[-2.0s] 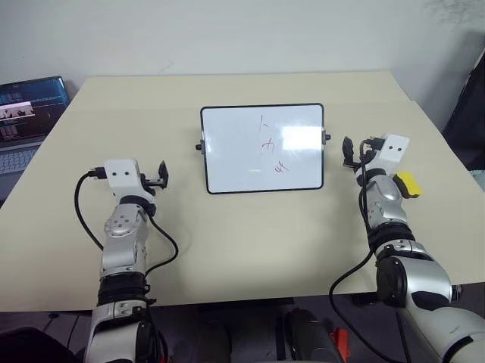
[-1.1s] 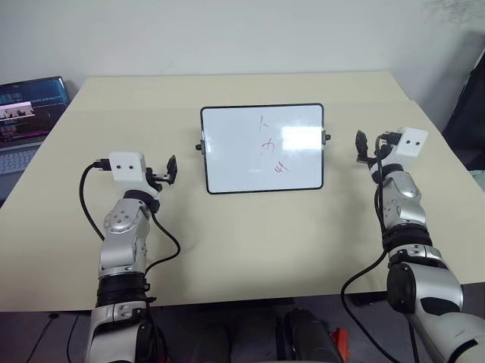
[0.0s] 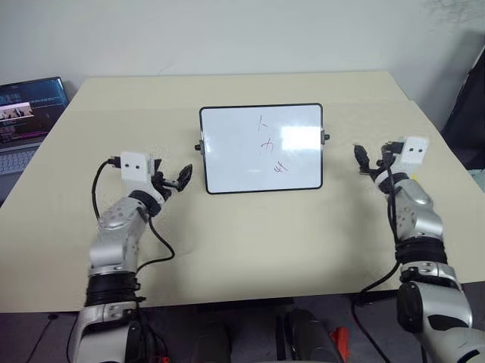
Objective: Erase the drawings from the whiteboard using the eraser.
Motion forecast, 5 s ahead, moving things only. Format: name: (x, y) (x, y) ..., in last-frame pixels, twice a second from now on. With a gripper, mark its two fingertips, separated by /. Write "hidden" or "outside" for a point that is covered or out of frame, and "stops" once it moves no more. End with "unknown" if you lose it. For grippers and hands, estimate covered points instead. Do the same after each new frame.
yellow and black eraser: (408, 185) (408, 185) (408, 185) (408, 185) (408, 185) (408, 185) (404, 170) (364, 133) (299, 111) (271, 114) (269, 116)
left gripper: (161, 159)/(192, 164) (246, 156)/(265, 177) (286, 174)/(302, 199) (296, 178)/(312, 203) (296, 178)/(311, 203) (294, 179)/(310, 205) (273, 170)/(290, 195) (232, 152)/(253, 173) (218, 148)/(240, 169) (217, 153)/(239, 174) (218, 155)/(239, 176)
right gripper: (355, 144)/(389, 142) (393, 156)/(427, 144) (417, 181)/(450, 170) (417, 185)/(448, 175) (402, 181)/(428, 179) (403, 183)/(418, 180) (400, 170)/(411, 165) (361, 135)/(371, 127) (296, 116)/(305, 106) (270, 119)/(277, 110) (267, 122)/(274, 112)

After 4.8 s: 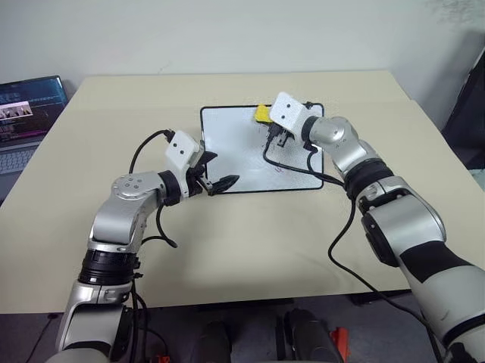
yellow and black eraser: (268, 116) (270, 116) (271, 116) (256, 124) (267, 117) (272, 113) (294, 123) (323, 131) (333, 134) (319, 118) (304, 122)
left gripper: (217, 155)/(239, 176) (218, 155)/(239, 177) (218, 155)/(239, 177) (218, 157)/(239, 179) (216, 158)/(238, 180) (216, 158)/(238, 179) (205, 156)/(227, 180) (198, 158)/(219, 184) stops
right gripper: (267, 122)/(274, 112) (268, 121)/(275, 112) (269, 121)/(275, 111) (254, 130)/(260, 120) (265, 122)/(271, 112) (269, 119)/(276, 109) (291, 128)/(298, 117) (320, 137)/(326, 125) (329, 140)/(335, 127) (315, 124)/(322, 112) (300, 128)/(307, 114)

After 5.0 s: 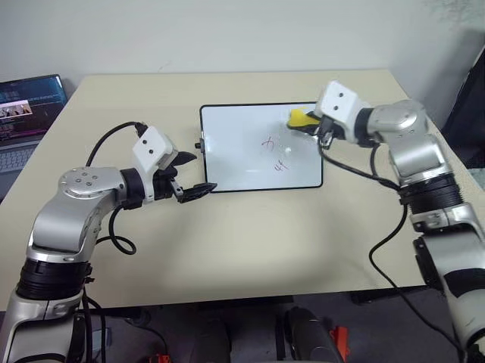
yellow and black eraser: (304, 122) (289, 131) (275, 144) (277, 141) (283, 134) (295, 126) (323, 124) (324, 126) (320, 130) (306, 136) (293, 142)
left gripper: (197, 157)/(217, 185) (213, 172)/(231, 197) (213, 174)/(232, 200) (213, 174)/(232, 199) (213, 172)/(232, 198) (211, 166)/(230, 192) (205, 159)/(225, 187) (206, 157)/(225, 186) (209, 159)/(226, 189) (216, 168)/(232, 197) (222, 176)/(237, 205)
right gripper: (300, 128)/(307, 114) (286, 136)/(293, 126) (274, 149)/(278, 138) (275, 146)/(279, 136) (281, 140)/(285, 129) (291, 132)/(297, 120) (318, 130)/(325, 116) (319, 132)/(325, 117) (315, 136)/(321, 122) (302, 142)/(308, 129) (289, 148)/(295, 136)

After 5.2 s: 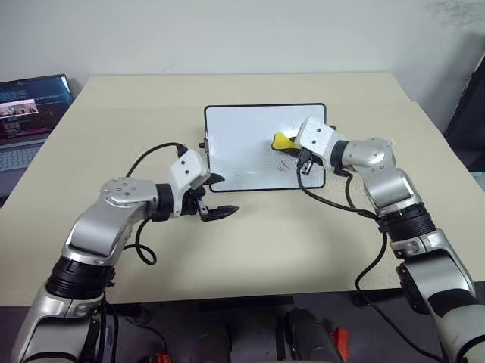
yellow and black eraser: (287, 144) (284, 155) (277, 181) (289, 150) (311, 132) (379, 138) (358, 142) (352, 131) (346, 117) (364, 122) (424, 187)
left gripper: (225, 179)/(239, 208) (224, 182)/(238, 211) (221, 181)/(236, 209) (221, 178)/(236, 206) (220, 173)/(235, 202) (228, 168)/(241, 198) (219, 166)/(232, 196) (215, 162)/(227, 193) (205, 152)/(217, 185) (211, 158)/(224, 192) (251, 178)/(261, 211)
right gripper: (284, 150)/(290, 138) (282, 160)/(287, 149) (277, 187)/(279, 176) (286, 156)/(292, 145) (307, 137)/(315, 125) (376, 144)/(385, 132) (355, 148)/(362, 135) (348, 138)/(355, 123) (341, 124)/(349, 109) (360, 128)/(368, 116) (421, 188)/(431, 181)

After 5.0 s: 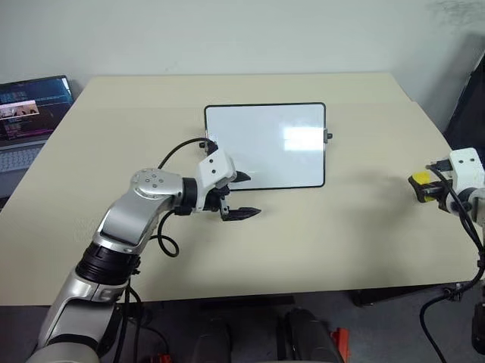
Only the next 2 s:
yellow and black eraser: (424, 187) (420, 189) (416, 190) (414, 191) hidden
left gripper: (251, 178)/(261, 211) (241, 169)/(255, 199) (230, 160)/(248, 188) (200, 148)/(225, 169) (146, 158)/(180, 165)
right gripper: (421, 188)/(431, 181) (411, 176)/(430, 168) (401, 164)/(428, 154) (383, 142)/(415, 133) (361, 141)/(395, 138)

